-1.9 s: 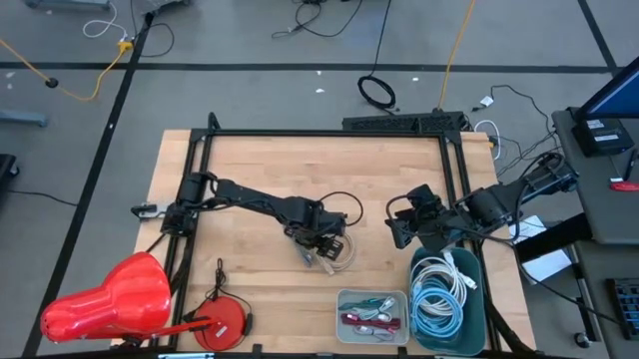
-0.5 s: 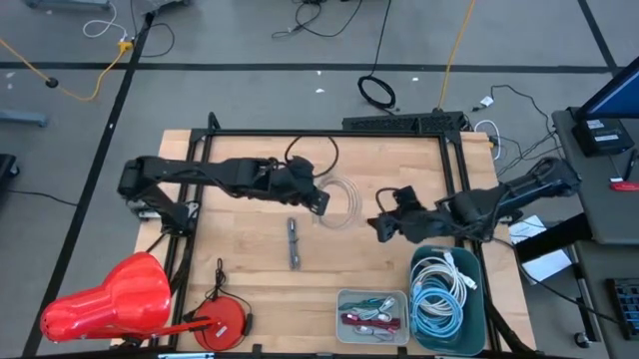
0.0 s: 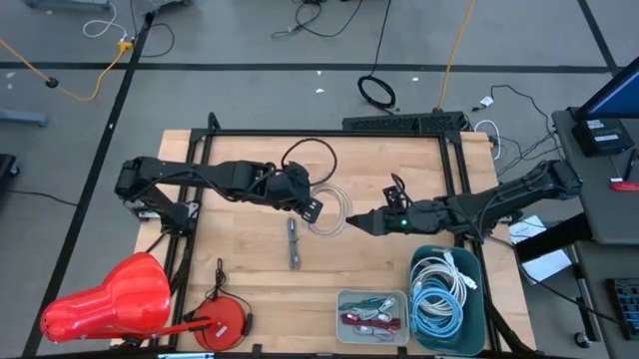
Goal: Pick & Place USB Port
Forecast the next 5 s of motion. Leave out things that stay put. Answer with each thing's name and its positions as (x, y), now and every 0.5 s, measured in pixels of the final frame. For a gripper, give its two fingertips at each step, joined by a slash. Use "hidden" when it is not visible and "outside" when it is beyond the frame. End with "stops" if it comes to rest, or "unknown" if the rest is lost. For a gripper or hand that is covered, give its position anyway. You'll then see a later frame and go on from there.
beige coiled cable: (326, 209) (336, 209) (336, 211) (343, 228) (402, 278) (432, 295) (439, 294) (445, 299) (443, 309) stops
robot's left gripper: (309, 199)/(311, 200) (323, 199)/(325, 200) (320, 202)/(322, 203) (313, 212)/(318, 218) (271, 182)/(276, 187) (272, 187)/(277, 192) (273, 187)/(278, 191) (273, 188)/(278, 192) (279, 189)/(285, 194) (317, 240)/(320, 246) (283, 237)/(289, 241)
robot's right gripper: (346, 218)/(353, 217) (345, 212)/(351, 211) (346, 210)/(348, 209) (350, 229)/(350, 228) (405, 276)/(405, 276) (437, 300)/(437, 300) (458, 293)/(458, 293) (463, 289)/(466, 286) (447, 269)/(458, 263) (405, 251)/(410, 244) (388, 271)/(386, 261)

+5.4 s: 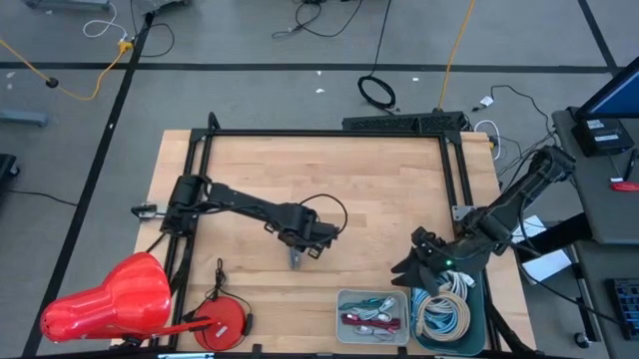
gray bundled USB cable: (293, 243) (291, 246) (302, 254) (330, 304) (357, 296) (365, 315) (371, 321) stops
robot's left gripper: (289, 239)/(294, 243) (283, 249)/(292, 252) (299, 252)/(299, 253) (339, 310)/(339, 310) (364, 296)/(364, 296) (372, 317)/(372, 317) (374, 307)/(376, 314) (394, 253)/(395, 256) (349, 167)/(349, 167) (325, 140)/(325, 140) (335, 142)/(335, 142)
robot's right gripper: (391, 281)/(391, 271) (399, 295)/(397, 284) (410, 304)/(405, 292) (467, 317)/(453, 308) (464, 305)/(452, 295) (448, 296)/(440, 285) (446, 298)/(438, 288) (430, 254)/(424, 244) (445, 175)/(442, 169) (440, 165)/(440, 165) (419, 166)/(419, 166)

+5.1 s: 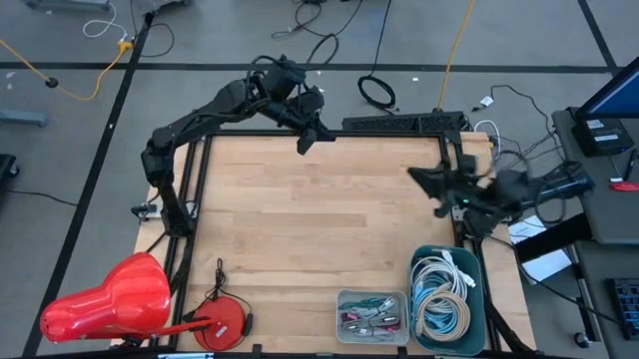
robot's left gripper: (334, 140)/(334, 140) (319, 134)/(319, 134) (284, 145)/(284, 145) (258, 169)/(258, 169) (256, 183)/(256, 183) (253, 195)/(253, 195) (252, 195)/(252, 195) (258, 198)/(258, 198) (253, 188)/(253, 188) stops
robot's right gripper: (409, 169)/(409, 169) (366, 157)/(366, 157) (369, 153)/(369, 153) (387, 184)/(387, 184) (395, 196)/(395, 196) (397, 203)/(397, 203) (399, 205)/(399, 205) (399, 205)/(399, 205) (398, 203)/(398, 203) (397, 193)/(397, 193) (397, 193)/(397, 193)

